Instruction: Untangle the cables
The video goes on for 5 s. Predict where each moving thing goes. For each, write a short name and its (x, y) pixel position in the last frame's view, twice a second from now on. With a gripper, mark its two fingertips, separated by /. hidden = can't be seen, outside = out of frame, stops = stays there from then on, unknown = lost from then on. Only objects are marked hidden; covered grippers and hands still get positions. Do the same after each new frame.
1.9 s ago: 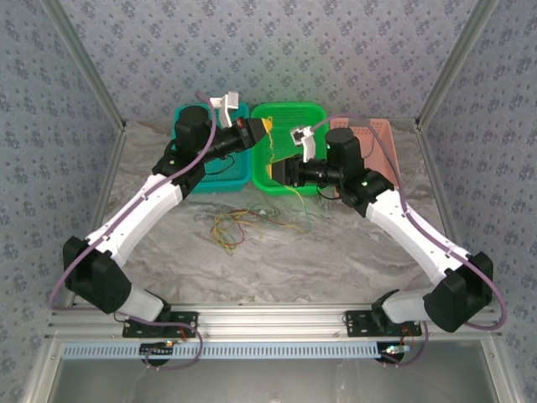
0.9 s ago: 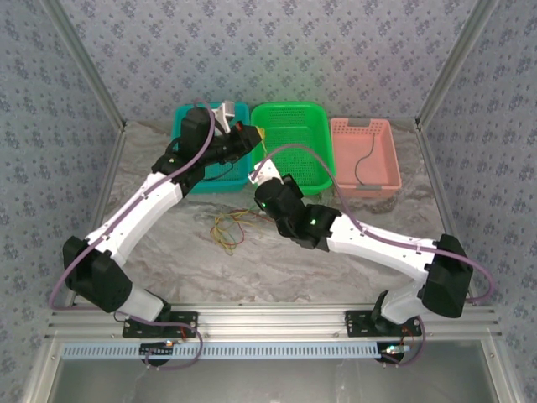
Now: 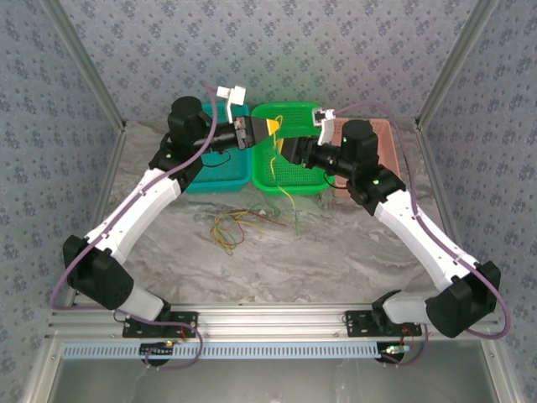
yellow and green cable: (279, 173) (279, 173) (281, 178) (283, 181) (287, 182) (291, 184) (284, 175) (274, 165) (263, 154) stops
robot's left gripper: (277, 124)/(277, 124) (280, 128)/(280, 128) (282, 132)/(282, 132) (288, 146)/(288, 146) (293, 151)/(293, 151) (289, 151)/(289, 151) (285, 150)/(285, 150) (247, 112)/(247, 112) (244, 117)/(244, 117) stops
robot's right gripper: (279, 142)/(289, 141) (278, 139)/(284, 138) (289, 138)/(289, 138) (311, 131)/(311, 131) (314, 125)/(324, 117) (368, 126)/(391, 124) (319, 144)/(329, 155) (283, 203)/(299, 199) (284, 194)/(297, 188) (295, 186)/(314, 178) (286, 187)/(286, 187)

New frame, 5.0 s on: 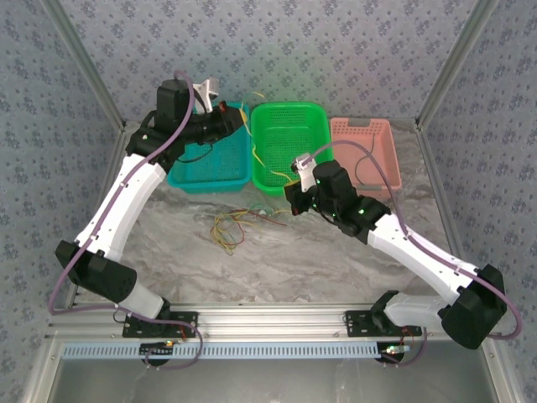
yellow and green cable: (266, 157) (268, 156) (265, 145) (262, 151) (252, 163) (228, 147) (221, 143) (223, 144) (223, 145) (220, 149) (220, 150)
robot's left gripper: (245, 118)/(245, 118) (244, 121)/(257, 114) (236, 147)/(250, 140) (265, 156)/(273, 152) (253, 140)/(253, 140) (225, 115)/(225, 115) (229, 140)/(229, 140) (230, 145)/(230, 145) (229, 147)/(229, 147) (223, 154)/(229, 148) (201, 131)/(214, 117)
robot's right gripper: (286, 187)/(287, 187) (281, 185)/(282, 185) (279, 170)/(280, 169) (270, 174)/(271, 174) (267, 175)/(280, 170) (296, 173)/(311, 169) (295, 185)/(309, 181) (292, 187)/(306, 183) stops

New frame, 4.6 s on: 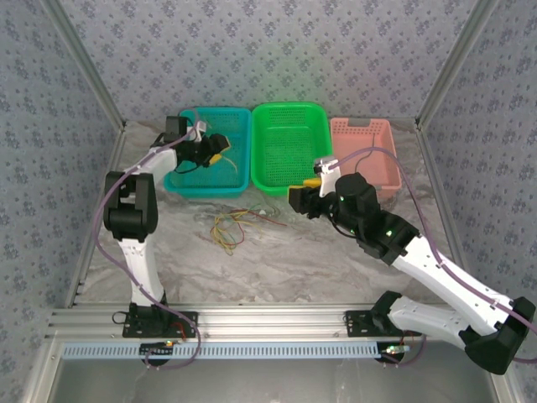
yellow and green cable: (230, 223) (230, 223) (230, 223) (230, 223) (230, 223) (236, 225) (254, 223) (274, 220) (292, 217) (302, 210) (305, 207)
yellow and green cable: (230, 231) (230, 231) (230, 231) (230, 231) (230, 231) (233, 233) (240, 232) (248, 231) (255, 230) stops
red cable: (243, 225) (243, 225) (243, 225) (243, 225) (243, 225) (247, 228) (252, 227) (259, 225) (264, 223) stops
robot's left gripper: (221, 156)/(230, 146) (195, 129)/(209, 116) (201, 201)/(216, 193) (200, 229)/(215, 219) (199, 227)/(212, 217) (200, 229)/(214, 220) (210, 233)/(225, 222) (222, 233)/(236, 223) (247, 234)/(258, 230) (276, 225)/(289, 228) (287, 220)/(297, 223)
robot's right gripper: (290, 188)/(304, 183) (290, 188)/(305, 183) (266, 214)/(279, 208) (251, 226)/(265, 224) (229, 221)/(239, 232) (247, 215)/(247, 215) (254, 208)/(254, 208) (281, 212)/(282, 212) (304, 208)/(304, 209) (314, 198)/(314, 199) (319, 197)/(319, 197)

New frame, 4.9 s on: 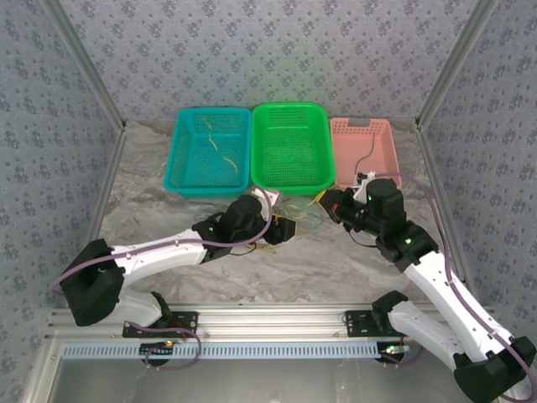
yellow and green cable: (305, 208) (303, 201) (300, 193) (296, 189) (309, 164) (305, 170) (300, 173) (283, 168) (224, 140) (205, 137) (203, 149)
robot's left gripper: (283, 220)/(295, 224) (291, 217)/(291, 217) (239, 210)/(239, 210) (225, 209)/(225, 209) (224, 183)/(234, 180) (271, 184)/(292, 198) (287, 183)/(292, 189) (282, 180)/(282, 180) (218, 143)/(218, 143) (193, 126)/(193, 126) (199, 147)/(199, 147)
robot's right gripper: (318, 198)/(318, 198) (330, 193)/(330, 193) (363, 171)/(363, 172) (355, 169)/(356, 169) (338, 146)/(339, 146) (320, 154)/(321, 154) (311, 159)/(311, 159) (308, 151)/(321, 156) (320, 161)/(333, 162) (300, 176)/(313, 176) (297, 181)/(310, 181)

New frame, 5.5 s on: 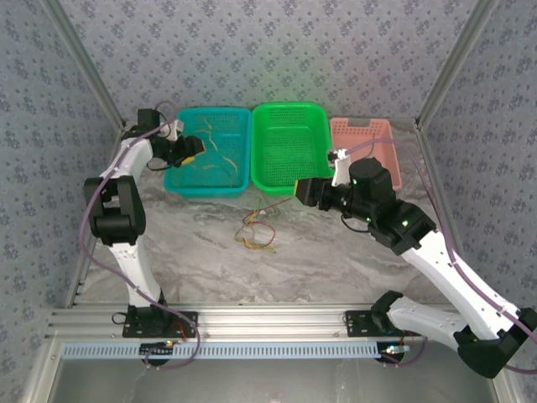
yellow and green cable: (253, 230) (253, 230) (253, 230) (253, 230) (255, 224) (255, 224) (254, 224) (257, 222) (260, 219) stops
red cable: (263, 223) (263, 223) (263, 223) (263, 223) (263, 224) (262, 225) (261, 225) (263, 224) (265, 223) (269, 226) (274, 231)
robot's left gripper: (194, 158)/(204, 150) (186, 146)/(199, 140) (214, 231)/(229, 225) (238, 232)/(247, 229) (247, 226)/(247, 226) (245, 222)/(245, 222) (244, 224)/(244, 224) (250, 221)/(250, 221) stops
robot's right gripper: (296, 184)/(309, 184) (281, 197)/(294, 195) (250, 177)/(267, 175) (267, 195)/(283, 195) (272, 204)/(288, 205) (264, 189)/(279, 192) (286, 191)/(295, 198) (268, 192)/(272, 196) (265, 190)/(268, 195) stops

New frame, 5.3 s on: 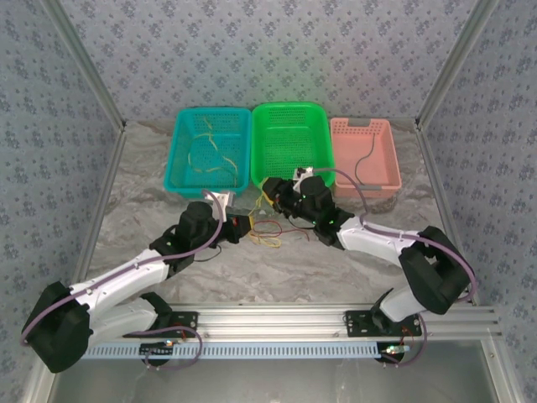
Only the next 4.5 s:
yellow and green cable: (261, 217) (265, 215) (270, 213) (271, 217) (271, 220) (273, 217) (279, 212) (290, 213) (293, 210) (293, 206)
red cable: (274, 231) (273, 232) (272, 233) (273, 238) (274, 241) (275, 242) (285, 244) (302, 240) (303, 236) (301, 233)
robot's left gripper: (253, 219)/(253, 219) (252, 220)/(252, 220) (249, 221)/(249, 221) (250, 233)/(250, 233) (250, 231)/(250, 231) (251, 230)/(251, 230) (260, 228)/(260, 228) (248, 227)/(263, 229) (250, 237)/(264, 224) (269, 235)/(278, 220)
robot's right gripper: (261, 184)/(263, 190) (270, 189)/(270, 190) (324, 161)/(324, 162) (372, 117)/(372, 117) (307, 178)/(317, 189) (297, 180)/(300, 183) (311, 160)/(311, 160) (312, 168)/(312, 169) (310, 160)/(311, 160) (305, 158)/(305, 158)

